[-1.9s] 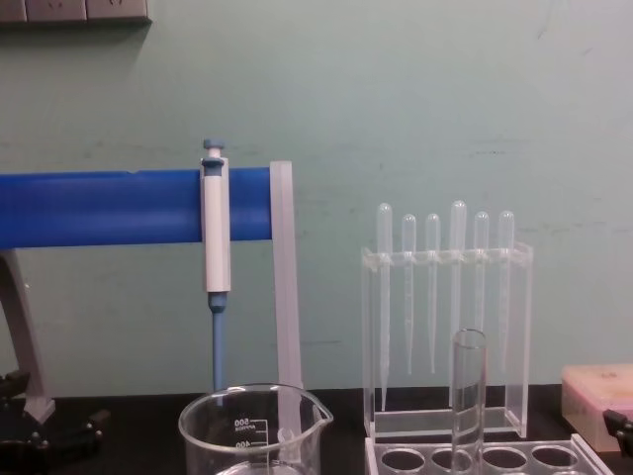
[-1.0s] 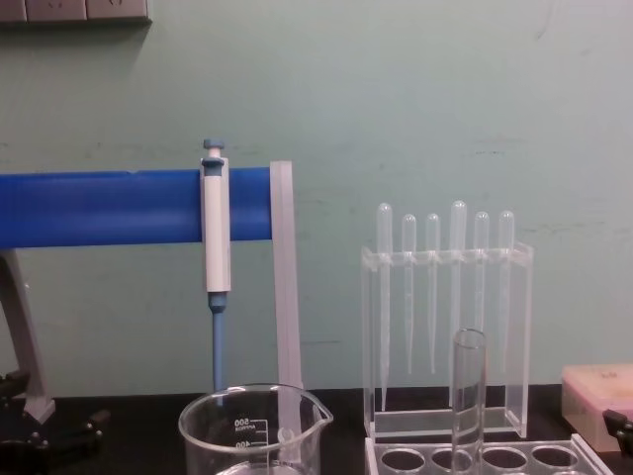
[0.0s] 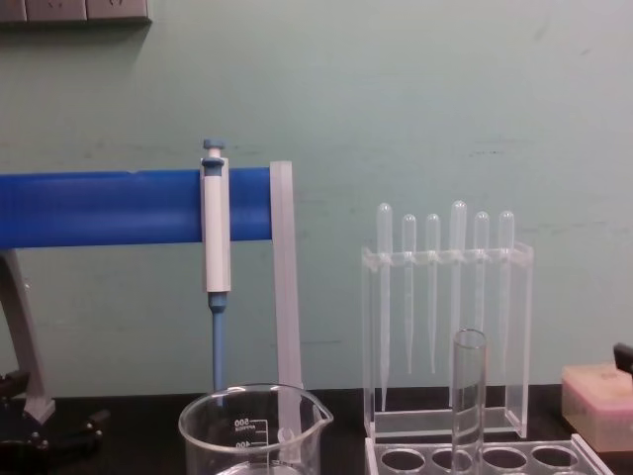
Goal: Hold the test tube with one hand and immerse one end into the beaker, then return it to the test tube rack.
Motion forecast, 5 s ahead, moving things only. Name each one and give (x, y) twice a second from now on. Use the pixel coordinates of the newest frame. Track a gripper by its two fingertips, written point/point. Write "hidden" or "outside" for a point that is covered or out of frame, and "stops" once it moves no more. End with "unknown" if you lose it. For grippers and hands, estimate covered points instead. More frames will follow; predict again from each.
glass test tube: (467, 435) (467, 435) (467, 435) (467, 435) (467, 435) (467, 435) (469, 427) (474, 398) (477, 364) (471, 320) (440, 294)
robot's right gripper: (624, 356)/outside (608, 434)/outside (510, 452)/(527, 362) (441, 435)/(465, 352) (438, 431)/(461, 354) (443, 410)/(456, 368) (451, 397)/(457, 377) (463, 352)/(470, 336) (467, 300)/(474, 288) (464, 248)/(472, 239) (435, 186)/(443, 179)

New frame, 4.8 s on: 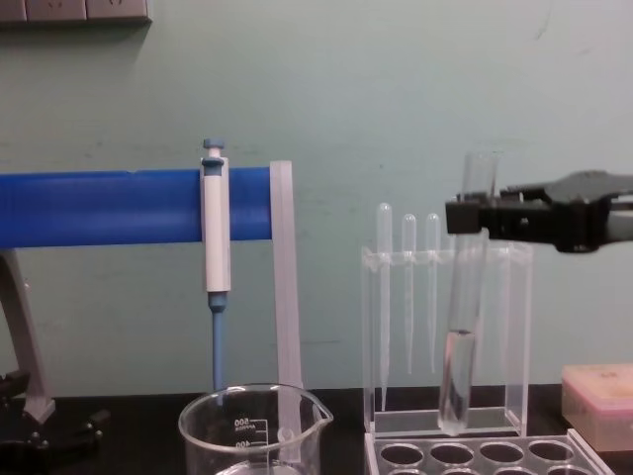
glass test tube: (468, 294) (399, 295) (329, 295) (274, 310) (272, 360) (269, 388) (265, 404) (262, 413) stops
robot's right gripper: (454, 215)/(462, 208) (373, 135)/(382, 129) (280, 147)/(291, 142) (261, 238)/(272, 229) (257, 295)/(267, 284) (254, 322)/(264, 311) (248, 345)/(258, 333) (244, 357)/(254, 344) stops

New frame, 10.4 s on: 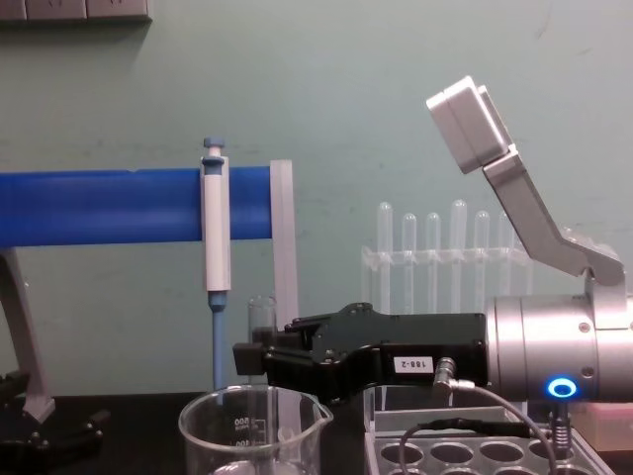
glass test tube: (261, 417) (261, 417) (261, 417) (261, 417) (261, 417) (261, 417) (261, 417) (261, 417) (255, 397) (252, 326) (277, 243)
robot's right gripper: (244, 358)/(255, 345) (244, 357)/(255, 345) (244, 358)/(255, 345) (244, 358)/(255, 345) (244, 358)/(255, 345) (244, 358)/(255, 345) (244, 357)/(255, 345) (244, 358)/(255, 345) (239, 340)/(249, 328) (235, 259)/(245, 248) (260, 166)/(270, 158)

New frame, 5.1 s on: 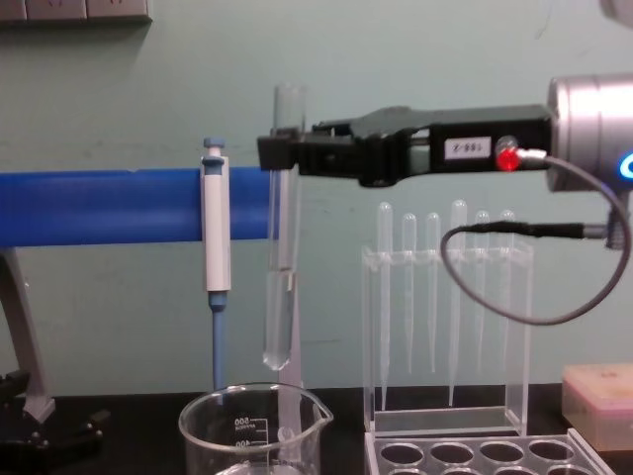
glass test tube: (284, 227) (369, 245) (419, 286) (469, 328) (472, 355) (474, 382) (471, 400) (469, 414) (470, 417) (472, 432) (471, 432)
robot's right gripper: (270, 154)/(279, 146) (359, 173)/(367, 164) (442, 220)/(449, 210) (456, 259)/(463, 247) (462, 289)/(469, 277) (460, 324)/(468, 311) (455, 355)/(462, 342) (453, 364)/(461, 351) (448, 367)/(461, 344) (440, 381)/(468, 333) (423, 349)/(457, 290)

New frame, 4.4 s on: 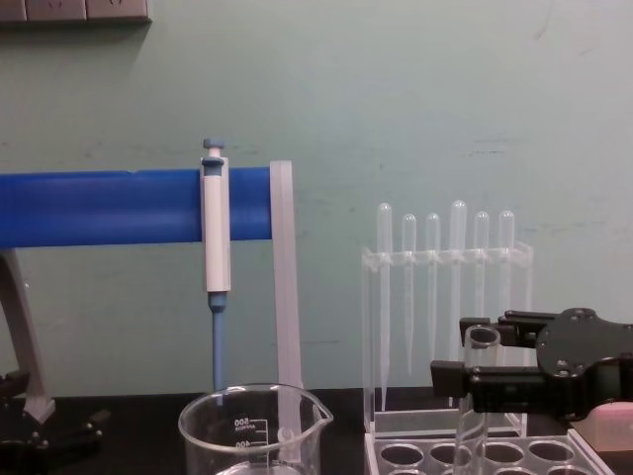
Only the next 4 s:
robot's right gripper: (440, 379)/(466, 334) (426, 363)/(460, 304) (455, 250)/(503, 202) (588, 289)/outside (605, 358)/outside (596, 360)/outside stops

